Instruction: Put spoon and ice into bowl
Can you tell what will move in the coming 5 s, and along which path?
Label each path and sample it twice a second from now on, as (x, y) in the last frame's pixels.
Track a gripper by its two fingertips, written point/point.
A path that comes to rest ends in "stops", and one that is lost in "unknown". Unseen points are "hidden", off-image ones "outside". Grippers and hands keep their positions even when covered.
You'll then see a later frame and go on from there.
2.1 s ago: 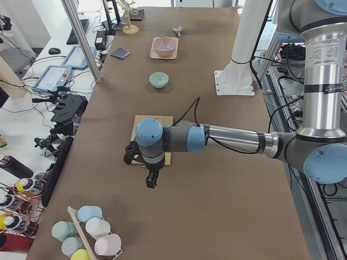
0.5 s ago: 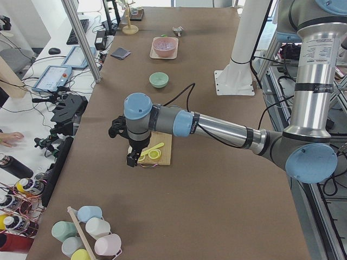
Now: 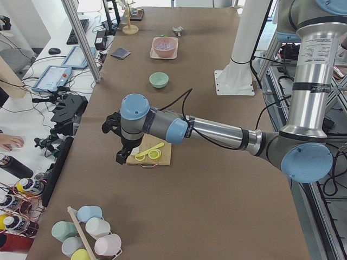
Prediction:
white spoon: hidden hidden hidden (150, 128) (150, 128) (150, 128) (150, 123) (151, 109) (151, 95) (152, 88) (154, 84)
robot's left gripper: (124, 161)/(136, 145) (125, 146)/(137, 132) (137, 131)/(144, 118) (143, 128)/(148, 116) (144, 129)/(148, 118) (143, 131)/(146, 123) (144, 129)/(145, 126) (144, 119)/(145, 117) (146, 97)/(145, 95) (150, 85)/(150, 83) (153, 80)/(152, 78)
robot's right gripper: (174, 2)/outside (170, 3)/outside (164, 17)/(164, 14) (163, 32)/(164, 27) (164, 36)/(165, 31) (164, 36)/(165, 31) (164, 36)/(165, 31) (164, 36)/(165, 31) (163, 38)/(164, 33) (160, 41)/(163, 36) (160, 44)/(164, 39)

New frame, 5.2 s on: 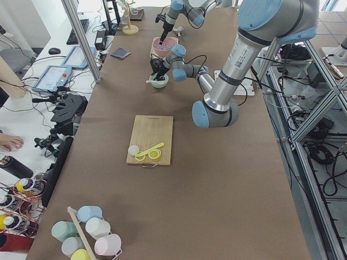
robot's left gripper: (153, 79)/(152, 76) (159, 81)/(158, 69) (151, 97)/(154, 84) (150, 101)/(153, 89) stops
robot's right gripper: (161, 45)/(164, 40) (161, 46)/(164, 41) (162, 46)/(164, 41) (163, 47)/(165, 43) (164, 46)/(165, 42) (166, 46)/(168, 42) (168, 48)/(169, 43) stops

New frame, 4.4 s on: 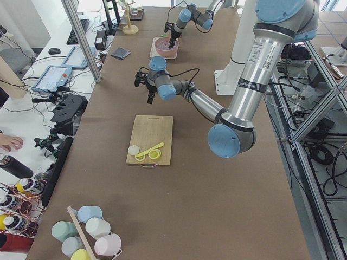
clear ice cube: hidden hidden hidden (171, 48) (168, 45) (164, 46) (161, 48) (159, 53) (160, 63) (162, 74) hidden
robot's left gripper: (149, 103)/(152, 91) (149, 103)/(152, 91) (149, 104)/(152, 92) (149, 104)/(152, 92) (149, 104)/(152, 92) (147, 105)/(151, 93) (131, 118)/(139, 107) (115, 159)/(127, 146) (116, 183)/(129, 168) (117, 187)/(130, 171) (119, 188)/(131, 172)
robot's right gripper: (170, 49)/(171, 44) (170, 49)/(171, 44) (171, 49)/(171, 45) (171, 49)/(172, 46) (169, 46)/(169, 44) (163, 45)/(163, 43) (160, 47)/(160, 45) (159, 54)/(159, 52) (160, 64)/(160, 62) (162, 76)/(162, 74) (163, 80)/(165, 73)

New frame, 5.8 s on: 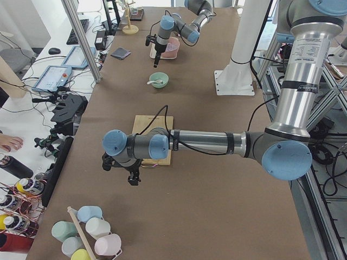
robot's left gripper: (139, 180)/(141, 162) (145, 180)/(140, 162) (151, 191)/(148, 172) (149, 192)/(150, 173) (144, 187)/(147, 169) (144, 188)/(148, 170) (142, 187)/(146, 168) (137, 175)/(142, 157) (137, 176)/(142, 158) (138, 178)/(143, 160) (141, 180)/(146, 162)
robot's right gripper: (155, 68)/(157, 61) (151, 50)/(152, 44) (152, 30)/(151, 24) (159, 14)/(157, 8) (172, 3)/outside (183, 6)/(182, 1) stops

